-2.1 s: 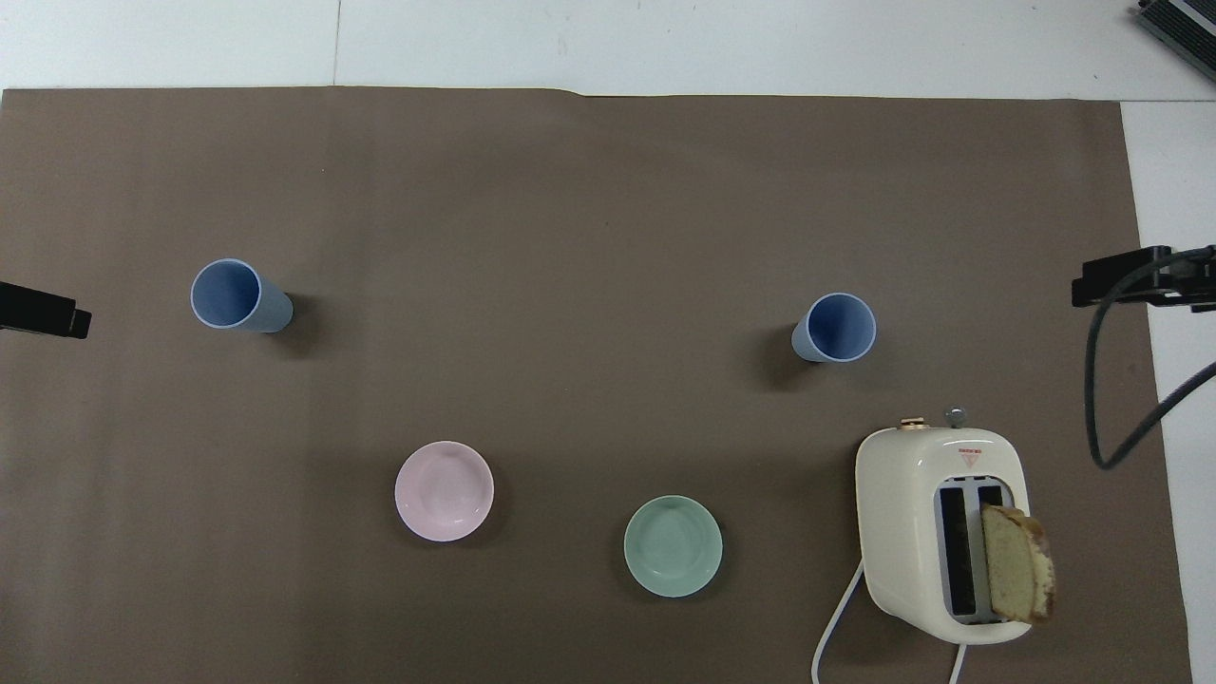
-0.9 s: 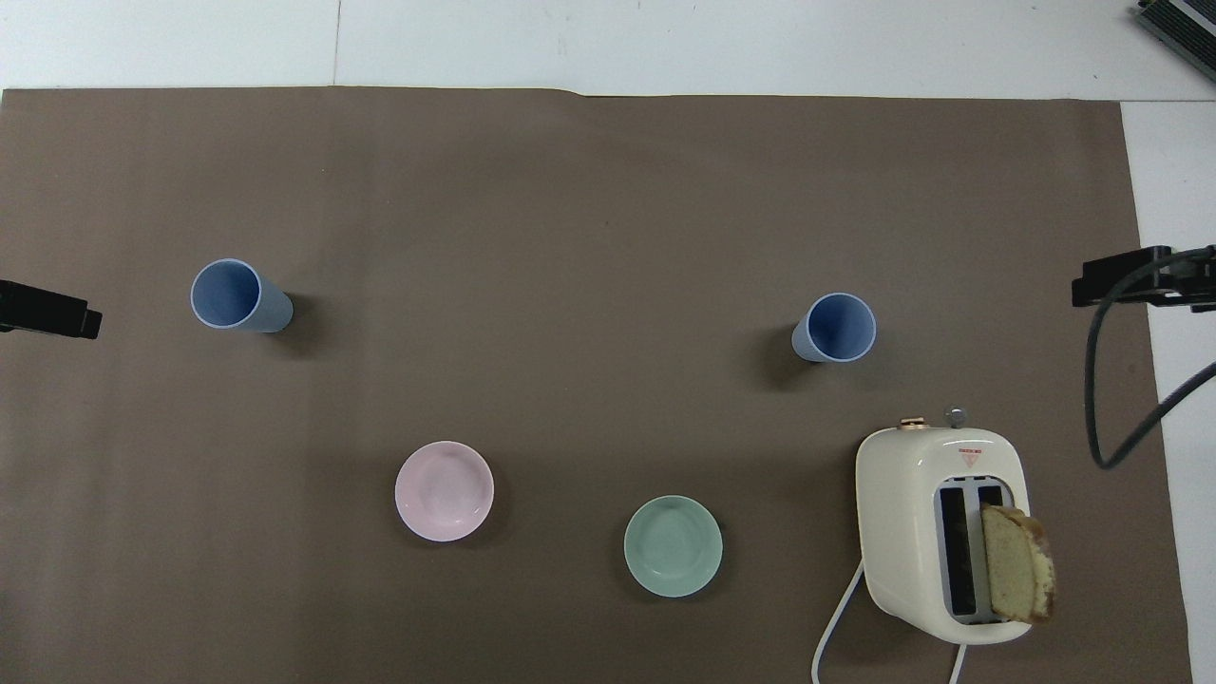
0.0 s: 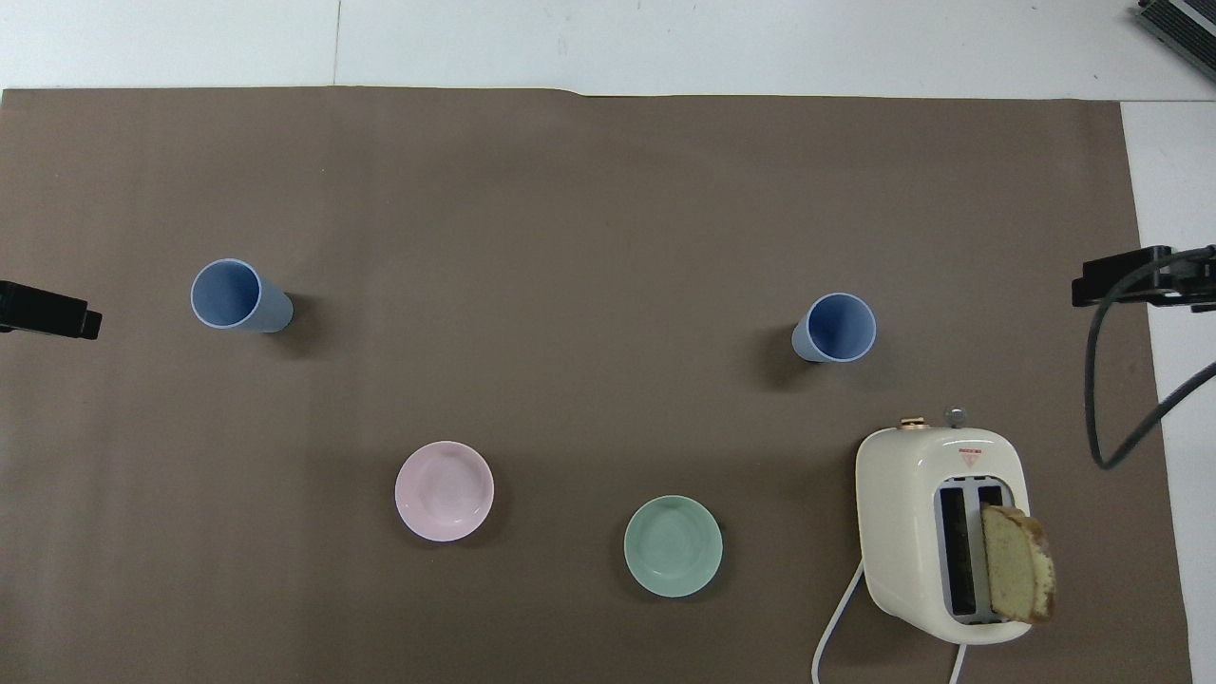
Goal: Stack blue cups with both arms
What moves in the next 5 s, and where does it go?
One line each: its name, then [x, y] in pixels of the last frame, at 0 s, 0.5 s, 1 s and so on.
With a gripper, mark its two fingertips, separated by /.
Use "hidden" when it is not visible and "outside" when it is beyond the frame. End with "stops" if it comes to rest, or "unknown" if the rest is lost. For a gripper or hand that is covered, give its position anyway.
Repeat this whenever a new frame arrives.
robot's left gripper: [85, 323]/outside [83, 323]/outside [82, 323]/outside [76, 323]/outside [74, 323]/outside [73, 321]/outside [91, 319]/outside [109, 311]/[13, 302] [151, 292]/[64, 282] [209, 280]/[132, 270] [226, 292]/[163, 285]

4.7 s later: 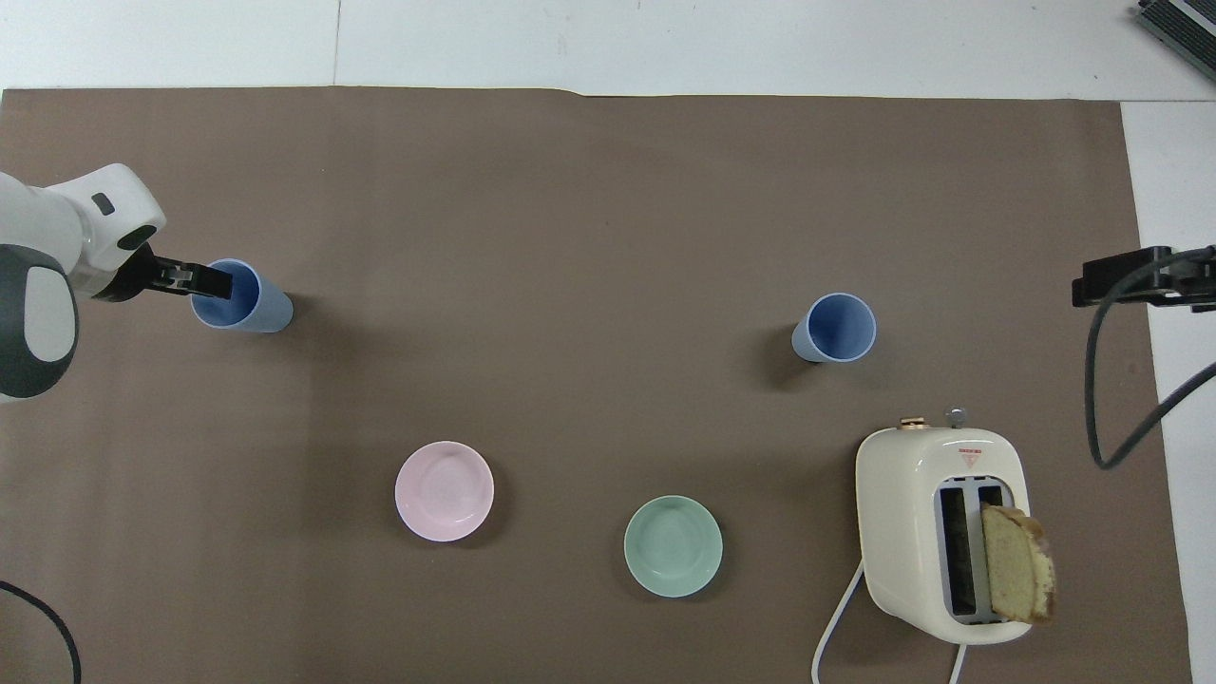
blue cup: [239, 296] [242, 296] [251, 294] [306, 284] [420, 301] [500, 325] [531, 345] [547, 357] stops
robot's left gripper: [221, 287]/[147, 278] [230, 297]/[174, 291] [220, 294]/[216, 294] [264, 276]/[261, 275] [399, 300]/[396, 299] [476, 325]/[473, 325] [523, 354]/[517, 354] [535, 344]/[474, 347] [383, 318]/[299, 315] [199, 303]/[103, 293] [106, 309]/[3, 304]
robot's right gripper: [1193, 298]/[1081, 293] [1193, 298]/[1081, 293] [1193, 298]/[1081, 293] [1193, 298]/[1081, 293] [1193, 298]/[1081, 293] [1193, 298]/[1081, 293] [1193, 298]/[1081, 293] [1176, 306]/[1067, 302] [1042, 307]/[952, 307] [941, 312]/[866, 314] [906, 332]/[837, 334]

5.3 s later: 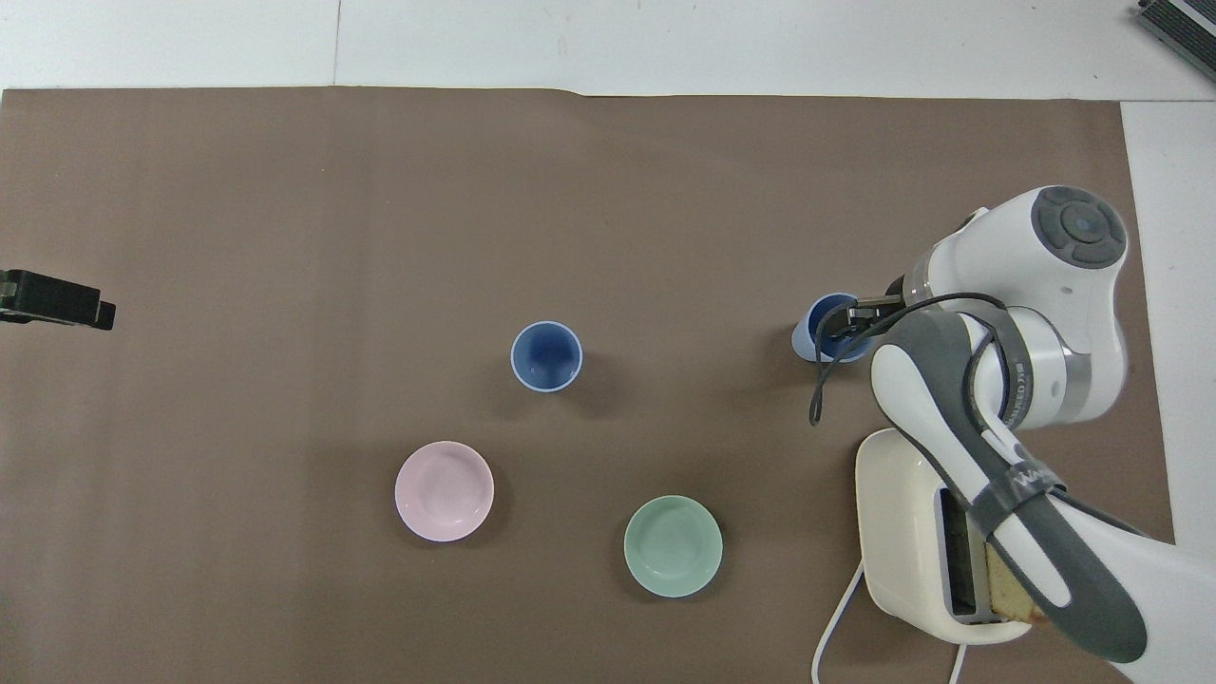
blue cup: [834, 329] [830, 329] [837, 309] [774, 292] [639, 313] [560, 326] [546, 327] [545, 334] [542, 344] [539, 353] [543, 355]
robot's right gripper: [899, 332]/[835, 333] [860, 333]/[854, 333] [866, 311]/[863, 311] [815, 294]/[811, 294] [676, 323]/[672, 323] [603, 328]/[599, 328] [588, 332]/[584, 332] [585, 340]/[581, 340] [579, 351]/[575, 351] [579, 357]/[576, 357] [583, 360]/[572, 359]

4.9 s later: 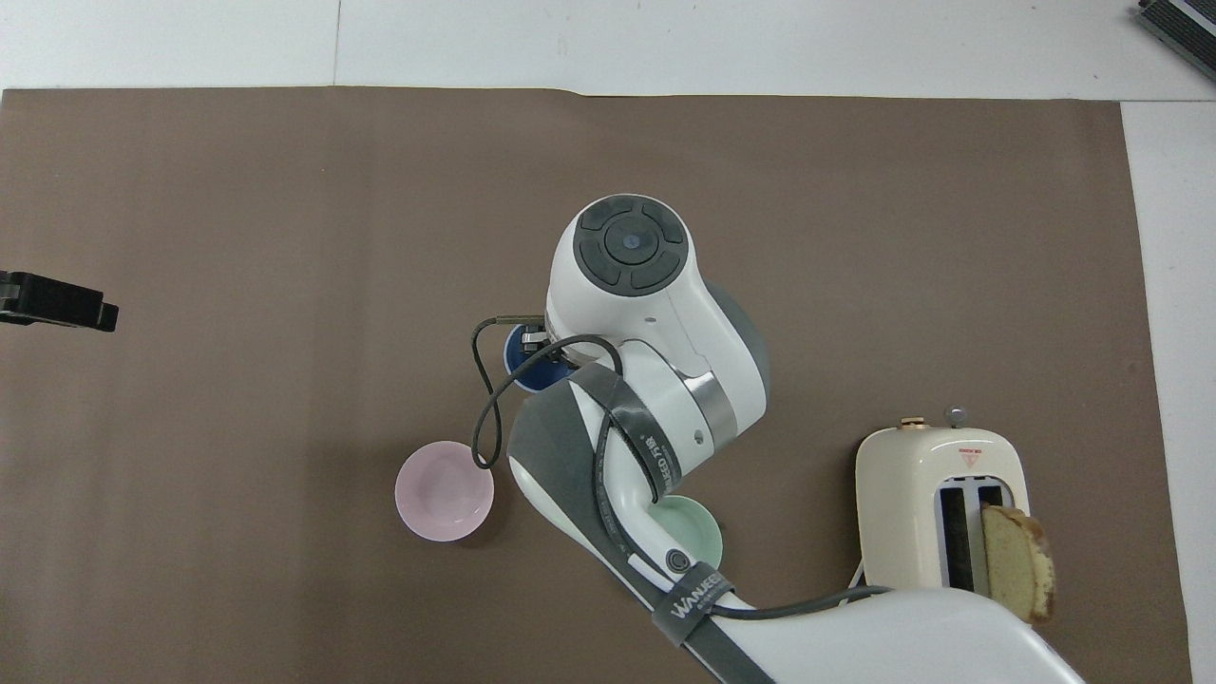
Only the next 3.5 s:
robot's right gripper: [580, 361]/[577, 360] [601, 358]/[551, 355] [684, 323]/[603, 311] [883, 272]/[792, 266] [1010, 270]/[903, 264] [1069, 292]/[965, 289] [1078, 279]/[975, 280] [1081, 281]/[978, 281]

